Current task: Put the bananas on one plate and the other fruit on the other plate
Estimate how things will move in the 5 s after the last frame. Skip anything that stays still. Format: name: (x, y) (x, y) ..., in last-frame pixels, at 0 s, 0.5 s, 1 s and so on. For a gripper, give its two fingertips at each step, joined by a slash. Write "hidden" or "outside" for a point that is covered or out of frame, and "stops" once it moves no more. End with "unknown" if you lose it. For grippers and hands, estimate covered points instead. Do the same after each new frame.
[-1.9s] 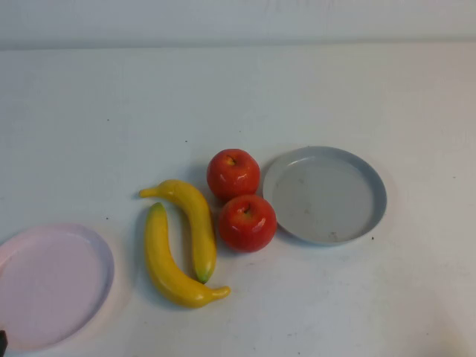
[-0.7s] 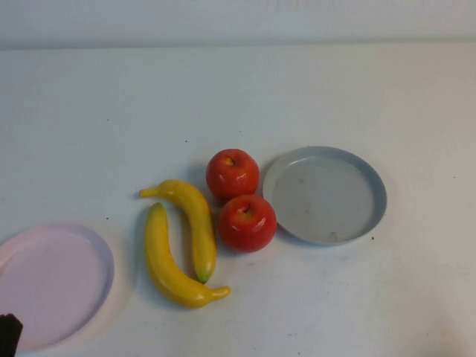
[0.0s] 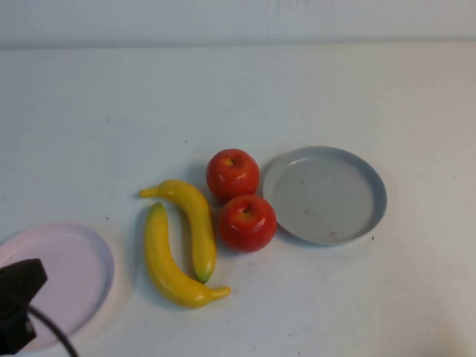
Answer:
red apple: (247, 223) (247, 223) (247, 223) (247, 223) (248, 223) (249, 223) (237, 238) (234, 204) (147, 224) (80, 253) (65, 267)
robot's left gripper: (32, 272)/(32, 272) (129, 222)/(129, 222) (234, 202)/(234, 202) (237, 200)/(276, 228) (231, 192)/(269, 221) (233, 203)/(269, 231) (225, 217)/(258, 241) (220, 178)/(256, 202) (157, 164)/(198, 187) (30, 256)/(77, 267) (40, 253)/(90, 268)

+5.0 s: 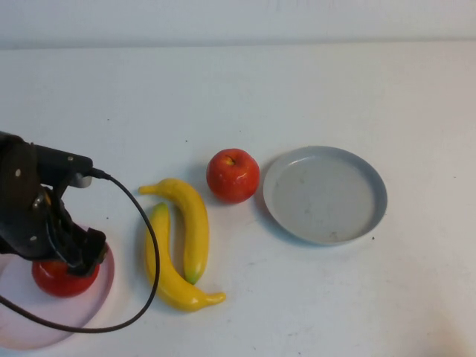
red apple: (233, 176) (233, 176) (233, 176) (232, 176) (229, 177) (226, 178) (151, 224) (71, 274) (3, 316) (16, 309) (17, 312)
robot's left gripper: (40, 253)/(90, 267) (44, 217)/(98, 227) (198, 138)/(239, 164) (216, 146)/(252, 172) (220, 149)/(254, 175) (219, 153)/(249, 176) (183, 116)/(221, 138) outside/(32, 221) outside/(8, 301) outside/(33, 289) outside/(14, 256)

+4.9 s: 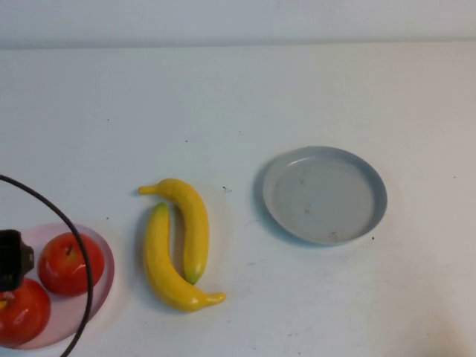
robot's left gripper: outside/(24, 260) outside outside outside outside outside stops
robot's right gripper: outside outside outside outside outside outside outside outside outside outside (443, 258)/(443, 258)

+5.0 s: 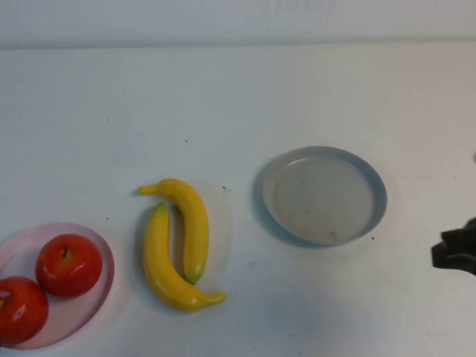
yellow banana: (189, 219) (189, 219) (189, 219) (221, 197) (252, 174) (303, 158) (344, 177) (350, 184) stops
yellow banana: (167, 270) (167, 270) (167, 270) (166, 272) (165, 275) (164, 277) (164, 277) (164, 277) (164, 277) (164, 277) (168, 280)
robot's right gripper: (443, 258)/(443, 258) (239, 244)/(251, 239) (187, 227)/(212, 217) (186, 233)/(214, 224) (196, 224)/(216, 217) (309, 167)/(331, 164) (343, 187)/(364, 185) (349, 188)/(382, 186) (237, 216)/(267, 203) (162, 297)/(188, 273) (167, 313)/(191, 288)

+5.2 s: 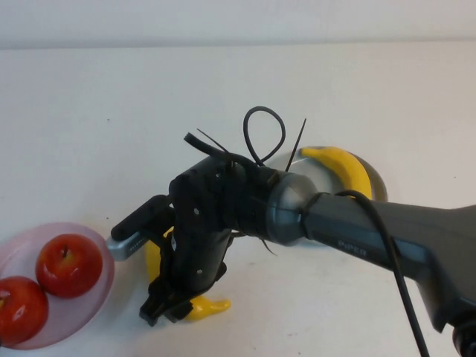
yellow banana: (171, 282) (245, 221) (304, 174) (305, 183) (305, 189) stops
robot's right gripper: (171, 313)/(191, 292) (212, 228)/(233, 216) (294, 201)/(314, 194) (294, 216)/(324, 205) (330, 211)/(335, 209) (426, 279)/(426, 278) (475, 275)/(475, 275) outside outside outside outside

